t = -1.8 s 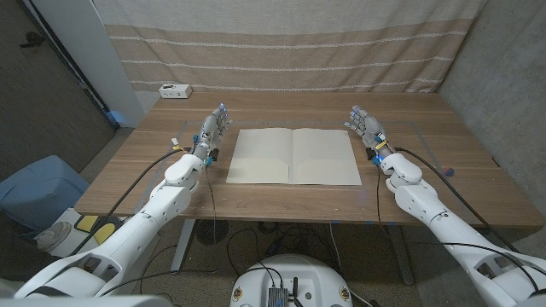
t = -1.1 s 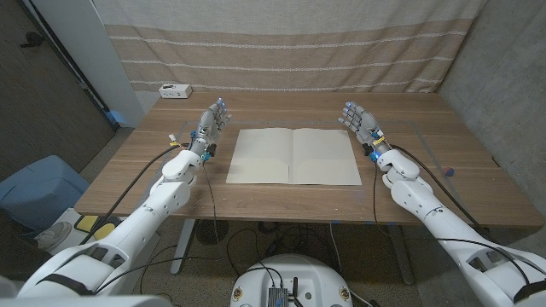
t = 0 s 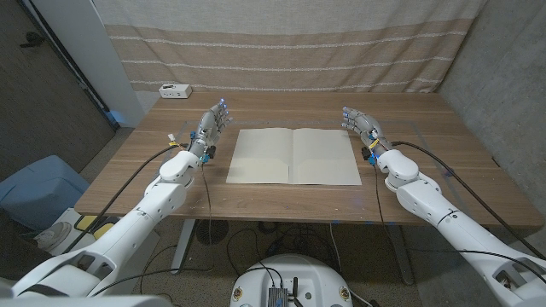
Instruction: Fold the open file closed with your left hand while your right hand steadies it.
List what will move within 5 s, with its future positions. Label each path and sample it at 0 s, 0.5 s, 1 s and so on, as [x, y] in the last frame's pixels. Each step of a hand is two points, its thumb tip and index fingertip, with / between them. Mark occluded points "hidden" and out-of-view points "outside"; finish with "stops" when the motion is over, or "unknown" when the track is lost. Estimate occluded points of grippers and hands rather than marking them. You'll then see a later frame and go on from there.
left robot hand: [217, 111]/[223, 101] [217, 112]/[223, 102] [216, 113]/[223, 103] [216, 115]/[222, 105] [218, 117]/[223, 107] [222, 119]/[226, 108] [224, 121]/[228, 109] [225, 121]/[229, 110] [226, 121]/[230, 110] stops
right robot hand: [349, 118]/[345, 108] [347, 119]/[342, 111] [344, 121]/[338, 113] [341, 123]/[335, 115] [337, 125]/[333, 119] [331, 128]/[330, 122] [326, 131]/[327, 125] [323, 134]/[325, 128] [322, 138]/[325, 130] [323, 142]/[326, 133] [323, 145]/[327, 137]

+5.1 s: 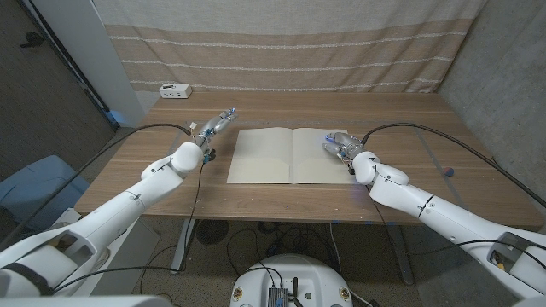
left robot hand: [230, 119]/[234, 109] [235, 123]/[240, 115] [241, 125]/[245, 120] [244, 128]/[249, 125] [246, 129]/[253, 127] [249, 125]/[259, 123] [255, 124]/[267, 120] [256, 121]/[270, 114] [255, 120]/[266, 107] [254, 119]/[260, 103] [251, 123]/[258, 107]

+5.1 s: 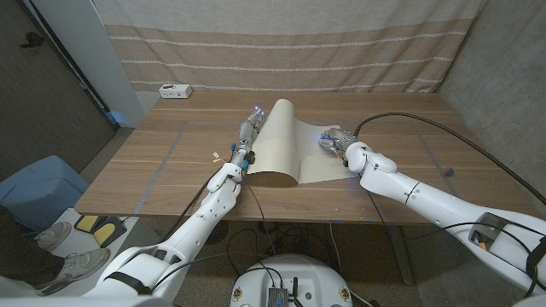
cream paper file folder: [299, 148] [299, 147] [300, 147] [302, 146] [303, 145] [303, 143] [300, 144] [298, 144] [303, 143] [309, 144] [310, 145]
left robot hand: [251, 125]/[258, 108] [250, 122]/[257, 106] [251, 122]/[254, 106] [255, 121]/[259, 105] [259, 118]/[266, 100] [260, 116]/[266, 97] [254, 117]/[261, 99] [251, 115]/[258, 105] [262, 111]/[271, 121] [269, 117]/[281, 121] [270, 118]/[281, 118]

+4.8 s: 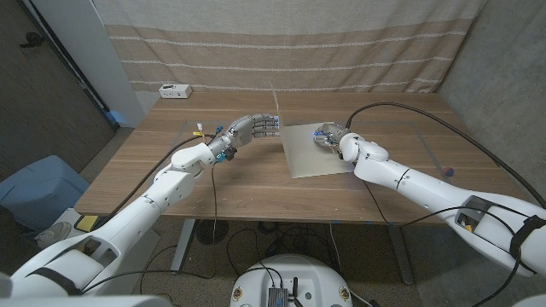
left robot hand: [269, 116]/[278, 119] [271, 120]/[284, 116] [280, 122]/[293, 121] [283, 123]/[296, 123] [286, 126]/[300, 126] [289, 128]/[304, 129] [293, 130]/[307, 132] [294, 131]/[307, 134] [294, 132]/[307, 135] [293, 133]/[304, 135] [286, 130]/[295, 130]
right robot hand: [314, 139]/[316, 133] [314, 139]/[316, 133] [314, 140]/[316, 134] [314, 140]/[316, 134] [318, 134]/[319, 128] [325, 123]/[325, 115] [328, 116]/[328, 107] [327, 115]/[327, 106] [326, 115]/[326, 106] [323, 118]/[322, 109] [315, 125]/[317, 119]

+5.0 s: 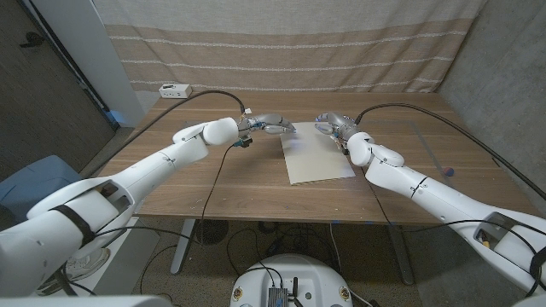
left robot hand: [286, 130]/[295, 130] [282, 130]/[292, 129] [280, 129]/[289, 129] [279, 129]/[286, 130] [279, 130]/[284, 132] [280, 132]/[285, 135] [282, 131]/[288, 132] [283, 127]/[292, 125] [284, 123]/[295, 117] [282, 118]/[296, 108] [273, 111]/[289, 99]
right robot hand: [315, 125]/[317, 119] [311, 130]/[314, 123] [314, 136]/[317, 130] [313, 136]/[316, 131] [313, 136]/[315, 131] [312, 136]/[315, 131] [312, 135]/[314, 129] [312, 132]/[314, 125] [312, 129]/[313, 122] [315, 125]/[315, 116] [319, 119]/[319, 109]

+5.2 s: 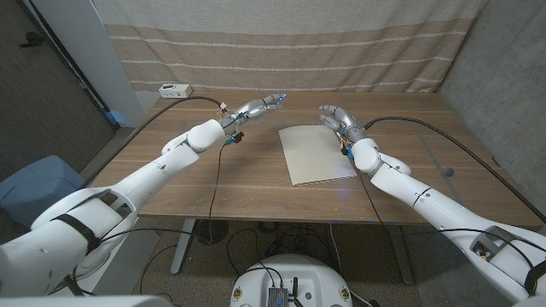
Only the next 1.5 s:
left robot hand: [269, 107]/[284, 96] [258, 104]/[273, 89] [248, 99]/[263, 83] [240, 97]/[256, 81]
right robot hand: [321, 117]/[320, 107] [325, 113]/[323, 105] [333, 110]/[328, 101] [338, 108]/[332, 98]

